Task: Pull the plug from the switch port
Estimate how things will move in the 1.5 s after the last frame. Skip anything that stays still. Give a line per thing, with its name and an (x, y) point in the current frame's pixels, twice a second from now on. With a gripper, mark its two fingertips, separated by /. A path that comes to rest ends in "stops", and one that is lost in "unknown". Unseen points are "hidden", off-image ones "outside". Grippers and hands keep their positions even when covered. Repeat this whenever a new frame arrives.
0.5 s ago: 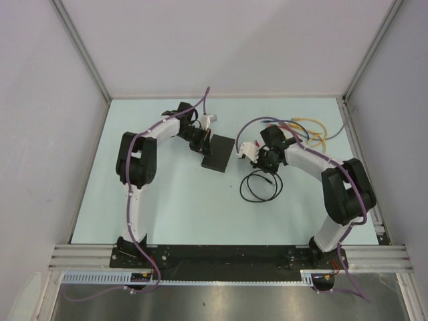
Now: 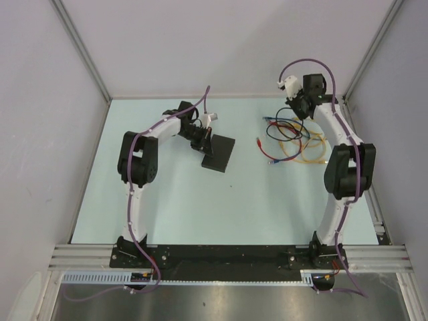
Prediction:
black network cable: (286, 124) (281, 141) (280, 144) (280, 144)
robot's left gripper: (214, 156)/(214, 156) (213, 156)/(213, 156) (200, 124)/(213, 128) (160, 85)/(180, 94)
robot's right gripper: (298, 114)/(298, 114) (297, 128)/(309, 121) (279, 99)/(299, 93) (268, 100)/(288, 95)

